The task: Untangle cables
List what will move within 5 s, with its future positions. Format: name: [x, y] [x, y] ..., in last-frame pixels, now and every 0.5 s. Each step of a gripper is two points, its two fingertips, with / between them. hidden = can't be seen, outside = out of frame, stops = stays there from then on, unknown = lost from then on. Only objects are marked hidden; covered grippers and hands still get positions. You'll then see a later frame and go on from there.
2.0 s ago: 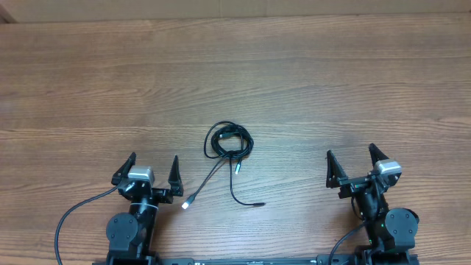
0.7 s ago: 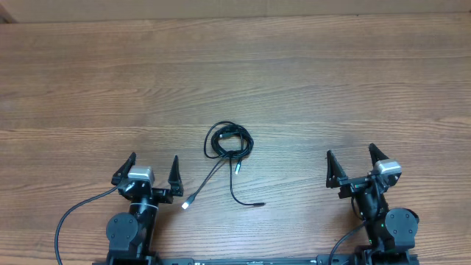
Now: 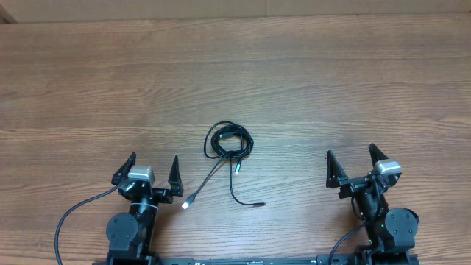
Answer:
black USB cable: [226, 150] [226, 150] [226, 150] [226, 150] [226, 150] [225, 151] [223, 155] [201, 121] [207, 136] [218, 153] [224, 152]
thin black cable: [234, 153] [234, 153] [234, 153] [234, 153] [234, 153] [234, 154] [231, 160] [208, 128] [212, 144] [222, 158] [228, 158]
robot's left gripper: [137, 153]/[176, 156] [139, 151]/[178, 156] [132, 148]/[174, 153] [165, 134]/[201, 145] [183, 138]/[206, 129] [200, 145]/[218, 137] [215, 152]/[216, 152] [189, 119]/[189, 119] [195, 132]/[195, 132] [208, 148]/[208, 148] [221, 157]/[221, 157]
robot's right gripper: [331, 152]/[369, 145] [331, 152]/[369, 145] [331, 152]/[369, 145] [331, 152]/[369, 145] [331, 152]/[369, 145] [331, 152]/[369, 145] [331, 152]/[369, 145] [331, 152]/[369, 145] [331, 152]/[369, 145] [332, 151]/[369, 143] [296, 202]/[299, 183]

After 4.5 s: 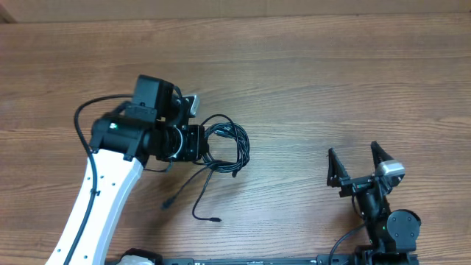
black USB cable: [218, 153] [224, 152] [230, 152] [235, 151] [245, 158] [247, 162] [244, 166] [240, 160] [264, 175] [252, 158] [239, 147]
thin black cable: [222, 158] [228, 158] [235, 157] [241, 157] [250, 164] [252, 166] [250, 169] [242, 166] [268, 177] [255, 163] [244, 149]
robot's left gripper: [208, 148]/[208, 148] [221, 157]/[221, 157] [229, 150]/[229, 150] [227, 148]/[227, 148] [238, 155]/[239, 155] [246, 155]/[246, 155] [245, 158]/[245, 158] [234, 155]/[234, 155] [264, 171]/[264, 171] [247, 146]/[247, 146] [228, 139]/[228, 138]
robot's right gripper: [332, 151]/[369, 143] [296, 202]/[299, 183] [311, 182]/[314, 166] [299, 150]/[305, 153] [273, 150]/[284, 147] [270, 147]/[273, 147] [259, 151]/[259, 151] [285, 132]/[285, 132] [287, 129]/[310, 127] [284, 147]/[313, 151] [276, 164]/[304, 170]

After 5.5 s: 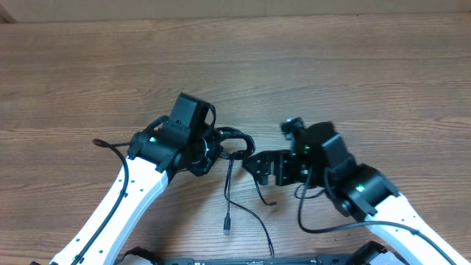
black USB cable: [234, 158] [234, 158] [236, 157] [242, 160] [249, 162] [250, 162] [250, 161] [251, 163] stops
thin black cable: [240, 160] [240, 160] [241, 159] [245, 161] [251, 163] [252, 163] [252, 162] [253, 164] stops
robot's left gripper: [220, 149]/[220, 149] [218, 148]/[218, 148] [221, 150]/[221, 150] [214, 147]/[214, 147] [200, 147]/[234, 138] [210, 180]/[237, 153] [224, 177]/[237, 150] [227, 154]/[227, 154] [232, 145]/[233, 145] [249, 150]/[250, 150] [252, 147]/[252, 147]
robot's right gripper: [244, 163]/[272, 159] [224, 176]/[255, 168] [236, 166]/[241, 165] [243, 176]/[243, 176] [254, 169]/[254, 169] [254, 166]/[254, 166] [252, 164]/[253, 164] [256, 177]/[256, 177] [263, 168]/[263, 168] [252, 162]/[252, 162] [246, 164]/[252, 161]

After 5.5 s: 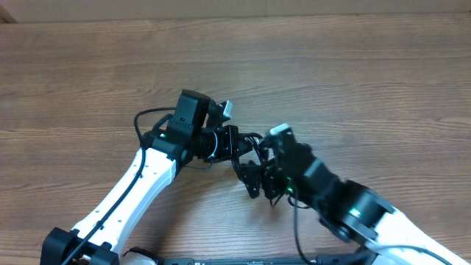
black USB cable: [254, 161] [257, 158] [257, 158] [247, 149] [241, 149] [245, 147] [248, 146] [250, 141] [245, 123] [240, 104] [234, 125]
thin black cable: [255, 163] [257, 159] [258, 160] [249, 152] [246, 152] [249, 150] [252, 148] [253, 143] [248, 127] [242, 111] [235, 128]
robot's left gripper: [251, 147]/[251, 147] [247, 145]/[247, 145] [237, 159]/[238, 158] [234, 158]/[234, 158] [234, 161]/[234, 161] [236, 159]/[236, 159] [243, 159]/[243, 159] [248, 108]/[248, 108] [246, 79]/[246, 79] [223, 67]/[223, 67] [231, 105]/[231, 105]
robot's right gripper: [241, 167]/[274, 151] [273, 185]/[302, 180] [255, 189]/[279, 202] [246, 173]/[266, 193] [257, 160]/[270, 184] [265, 179]/[265, 179] [295, 200]/[296, 200] [263, 165]/[264, 165] [233, 141]/[239, 142] [275, 159]/[285, 163] [281, 151]/[309, 163]

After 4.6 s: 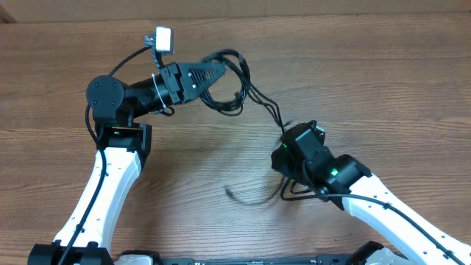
black USB cable: [239, 101] [233, 129] [235, 142] [241, 147] [254, 157] [269, 161] [270, 163] [270, 163] [272, 163] [271, 162] [267, 159]
thin black cable: [241, 107] [236, 133] [240, 146] [246, 150] [263, 160] [285, 165] [286, 166] [286, 166] [288, 164] [288, 164] [284, 159]
robot's left gripper: [225, 73]/[225, 73] [230, 108]/[230, 108] [244, 116]/[244, 116] [249, 120]/[249, 120] [211, 159]/[231, 146] [188, 163]/[215, 142] [190, 164]/[217, 143] [238, 137]/[266, 128] [285, 127]/[302, 120] [308, 145]/[313, 142] [293, 128]/[293, 128]
robot's right gripper: [276, 155]/[293, 164] [275, 148]/[306, 157] [260, 153]/[288, 146] [272, 146]/[274, 146] [283, 147]/[283, 147] [267, 151]/[293, 150] [278, 146]/[304, 145] [304, 147]/[330, 157] [354, 148]/[383, 175] [360, 160]/[389, 188] [360, 173]/[391, 201]

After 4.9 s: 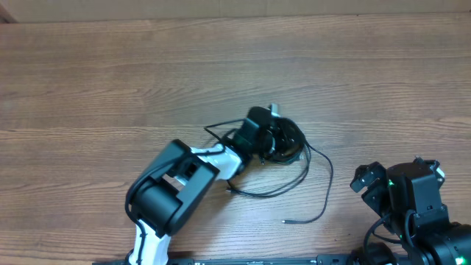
black USB cable: [271, 161] [252, 149] [239, 139] [234, 133] [228, 126] [226, 125] [218, 120] [214, 120] [212, 121] [203, 124] [198, 125]
thin black cable: [288, 163] [271, 146] [260, 136] [257, 136] [254, 136] [253, 137] [251, 139] [249, 140] [248, 141] stops
robot's left gripper: [302, 135]/[303, 135] [258, 113]/[259, 113] [237, 119]/[237, 119] [221, 118]/[221, 118] [230, 118]/[230, 118] [231, 122]/[232, 122] [227, 127]/[227, 127] [226, 124]/[226, 124] [226, 122]/[226, 122] [213, 109]/[213, 109] [199, 96]/[199, 96]
robot's right gripper: [361, 172]/[392, 201] [357, 167]/[387, 195] [354, 161]/[383, 188] [310, 137]/[338, 159] [254, 132]/[277, 150] [231, 121]/[248, 140] [209, 123]/[225, 142] [194, 144]/[220, 153] [223, 144]/[254, 147] [293, 137]/[328, 140] [256, 186]/[278, 164]

